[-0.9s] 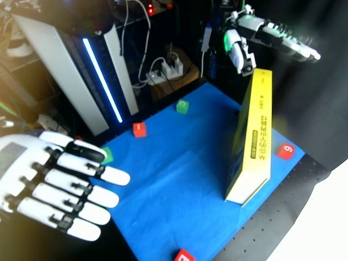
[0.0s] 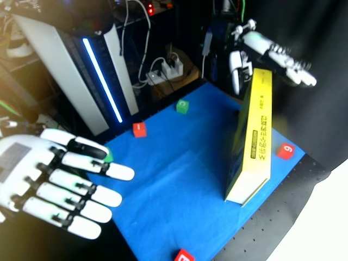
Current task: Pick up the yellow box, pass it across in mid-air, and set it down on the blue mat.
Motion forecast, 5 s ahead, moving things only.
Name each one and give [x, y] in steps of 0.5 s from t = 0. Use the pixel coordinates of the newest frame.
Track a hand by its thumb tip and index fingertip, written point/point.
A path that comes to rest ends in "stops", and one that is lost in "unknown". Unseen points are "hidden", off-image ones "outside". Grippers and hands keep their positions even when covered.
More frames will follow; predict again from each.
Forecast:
yellow box: [251, 138] [249, 137] [238, 130] [215, 122] [205, 125] [195, 128] [194, 141] [188, 146] [175, 149] [163, 157] [154, 166]
left robot hand: [108, 152]/[134, 175] [110, 153]/[135, 174] [109, 151]/[135, 171] [112, 141]/[140, 150] [130, 134]/[159, 147] [148, 127]/[177, 144] [153, 134]/[183, 157] [142, 138]/[172, 164] [129, 141]/[161, 169] [117, 150]/[153, 180] [111, 159]/[152, 194]
right robot hand: [237, 94]/[300, 82] [238, 97]/[275, 89] [230, 94]/[264, 88] [218, 77]/[251, 76] [209, 76]/[239, 80] [201, 74]/[226, 85] [201, 78]/[238, 86] [208, 80]/[272, 72] [218, 78]/[294, 62] [227, 76]/[303, 59] [232, 74]/[308, 57]

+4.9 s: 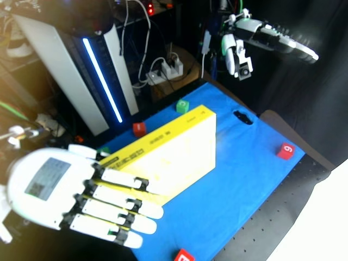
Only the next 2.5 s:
yellow box: [156, 162] [150, 183] [151, 189] stops
left robot hand: [110, 155]/[151, 187] [114, 173]/[158, 221] [124, 171]/[163, 225] [127, 164]/[163, 221] [114, 138]/[145, 172] [101, 114]/[128, 124]
right robot hand: [232, 74]/[308, 57] [233, 74]/[308, 57] [233, 74]/[307, 57] [235, 75]/[307, 57] [237, 73]/[310, 51] [239, 70]/[312, 45]

